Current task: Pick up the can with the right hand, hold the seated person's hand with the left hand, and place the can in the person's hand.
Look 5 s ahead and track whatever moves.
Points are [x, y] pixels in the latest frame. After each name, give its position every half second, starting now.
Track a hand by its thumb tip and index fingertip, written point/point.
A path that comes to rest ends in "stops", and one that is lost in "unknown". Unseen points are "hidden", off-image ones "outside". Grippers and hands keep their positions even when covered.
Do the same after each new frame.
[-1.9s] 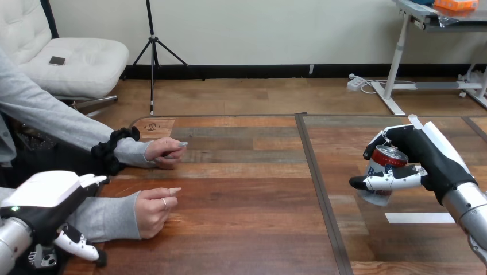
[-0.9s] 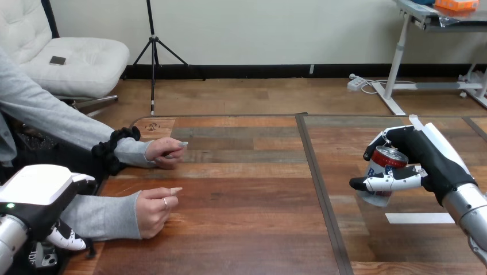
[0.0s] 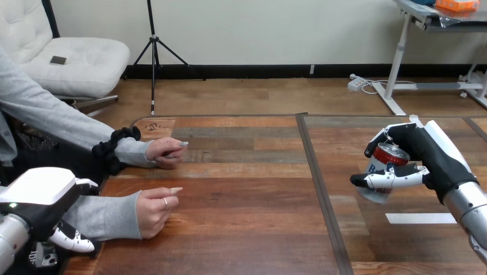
left robot hand: [96, 249]/[97, 189] [96, 250]/[97, 191] [92, 252]/[97, 194] [89, 254]/[97, 197] [88, 253]/[97, 198] [89, 251]/[97, 198] [90, 251]/[97, 196] [91, 250]/[98, 194] [92, 247]/[100, 192] [94, 242]/[101, 190] [97, 236]/[103, 184]
human hand (with ring) on the right: [181, 189]/[177, 203] [181, 189]/[177, 203] [181, 189]/[177, 203] [181, 189]/[177, 203] [181, 190]/[177, 203] [183, 190]/[178, 204] [186, 191]/[180, 205] [187, 194]/[181, 207] [190, 196]/[183, 208] [193, 197]/[185, 208] [197, 193]/[192, 204]

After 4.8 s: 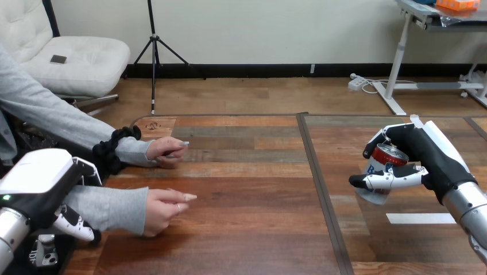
red and white drink can: [381, 173] [381, 174] [381, 174] [381, 174] [380, 175] [379, 175] [377, 175] [375, 176] [370, 178] [367, 179] [365, 181]
left robot hand: [96, 239]/[102, 188] [100, 230]/[104, 178] [103, 220]/[106, 169] [107, 215]/[109, 165] [109, 214]/[111, 164] [115, 211]/[117, 162] [126, 209]/[125, 161] [136, 209]/[134, 161] [144, 208]/[142, 161] [151, 208]/[148, 161] [154, 209]/[152, 162]
right robot hand: [350, 180]/[365, 157] [350, 180]/[365, 157] [350, 181]/[365, 157] [350, 181]/[364, 157] [349, 182]/[364, 158] [349, 182]/[363, 158] [347, 183]/[361, 159] [345, 183]/[359, 159] [341, 184]/[355, 161] [339, 185]/[352, 162] [336, 188]/[350, 164]
human hand (with ring) on the right: [196, 197]/[187, 207] [200, 188]/[199, 199] [205, 178]/[211, 190] [208, 175]/[220, 190] [210, 174]/[226, 195] [214, 172]/[231, 196] [221, 170]/[239, 194] [229, 169]/[247, 190] [236, 165]/[250, 180] [241, 162]/[253, 174] [245, 163]/[257, 177]

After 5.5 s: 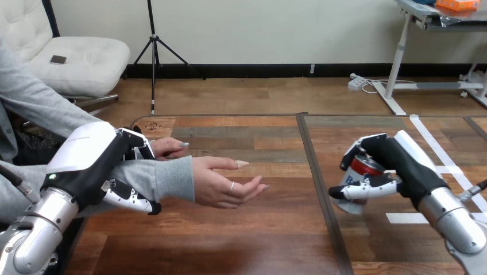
red and white drink can: [358, 184] [347, 181] [335, 179] [322, 175] [307, 170] [293, 166] [282, 165] [275, 168] stops
left robot hand: [157, 209]/[154, 162] [158, 210]/[156, 162] [159, 211]/[157, 163] [159, 211]/[157, 163] [159, 210]/[157, 163] [160, 209]/[157, 163] [160, 209]/[157, 163] [161, 209]/[159, 163] [161, 207]/[159, 163] [163, 204]/[162, 159] [165, 202]/[163, 157]
right robot hand: [330, 191]/[343, 168] [318, 190]/[331, 166] [306, 188]/[318, 164] [293, 185]/[304, 161] [277, 182]/[289, 157] [264, 178]/[275, 153] [252, 178]/[263, 152] [247, 180]/[256, 154] [245, 180]/[254, 154] stops
human hand (with ring) on the right: [248, 163]/[261, 177] [249, 165]/[264, 183] [250, 166]/[267, 188] [250, 167]/[270, 192] [249, 165]/[272, 195] [246, 161]/[273, 196] [244, 160]/[274, 201] [244, 164]/[276, 209] [245, 159]/[279, 212] [247, 156]/[283, 206] [248, 156]/[286, 202]

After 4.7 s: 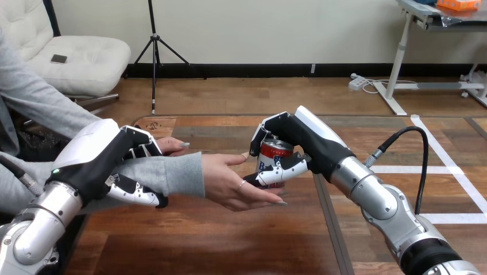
red and white drink can: [273, 168] [270, 166] [265, 166] [262, 164] [259, 161] [257, 160] [256, 158] [256, 158] [256, 157] [255, 155] [254, 154]
right robot hand: [243, 180]/[253, 154] [241, 179]/[250, 155] [237, 179]/[244, 155] [235, 178]/[240, 153] [233, 177]/[237, 151] [232, 176]/[236, 150] [231, 175]/[235, 148] [230, 175]/[234, 148] [229, 175]/[234, 148] [229, 173]/[230, 145] [227, 168]/[223, 141]
human hand (with ring) on the right: [248, 155]/[285, 203] [248, 157]/[286, 201] [245, 158]/[284, 200] [245, 162]/[284, 198] [243, 165]/[282, 197] [241, 165]/[281, 198] [241, 164]/[279, 201] [240, 163]/[278, 204] [240, 163]/[276, 206] [239, 162]/[276, 203] [238, 161]/[273, 195]

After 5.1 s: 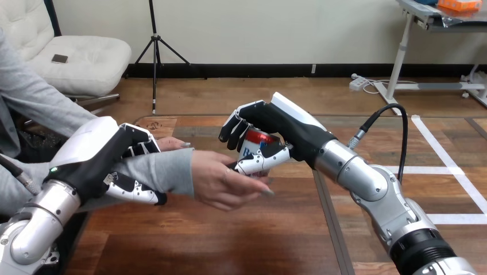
red and white drink can: [253, 153] [253, 152] [255, 154] [256, 155] [258, 157] [259, 159] [258, 160] [256, 164] [254, 169] [251, 170] [249, 171]
right robot hand: [227, 167]/[221, 140] [222, 155]/[223, 139] [226, 137]/[218, 137] [232, 126]/[215, 129] [242, 115]/[219, 120] [255, 100]/[225, 108] [280, 74]/[235, 85] [313, 56]/[243, 62] [355, 56]/[263, 55] [374, 67]/[278, 61] [389, 77]/[291, 66]
human hand (with ring) on the right: [238, 161]/[272, 193] [236, 158]/[267, 198] [238, 157]/[268, 200] [240, 158]/[271, 200] [240, 158]/[274, 188] [241, 158]/[275, 176] [241, 159]/[272, 177] [238, 162]/[268, 179] [238, 165]/[266, 183] [235, 165]/[264, 184] [233, 166]/[261, 186]

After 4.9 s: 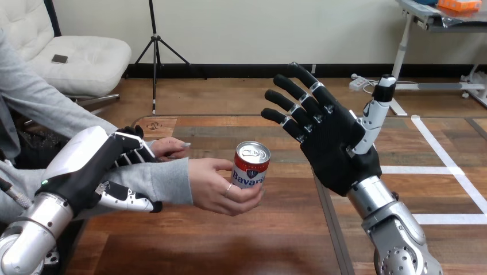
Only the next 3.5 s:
red and white drink can: [250, 170] [246, 175] [240, 182] [233, 188] [226, 192] [219, 195] [214, 196] [213, 196]
left robot hand: [158, 207]/[157, 161] [171, 201]/[164, 147] [183, 194]/[167, 133] [180, 180]/[164, 125] [154, 171]/[144, 117] [128, 161]/[124, 110] [110, 166]/[111, 117] [105, 182]/[110, 133]
right robot hand: [389, 77]/[291, 65] [390, 80]/[290, 69] [396, 83]/[295, 71] [397, 83]/[296, 71] [402, 92]/[302, 79] [408, 102]/[309, 86] [413, 116]/[316, 98] [415, 129]/[321, 109]
human hand (with ring) on the right: [234, 165]/[263, 185] [231, 169]/[257, 189] [225, 175]/[250, 197] [219, 183]/[243, 204] [212, 187]/[236, 206] [205, 191]/[229, 208] [199, 193]/[225, 208] [198, 193]/[224, 207]

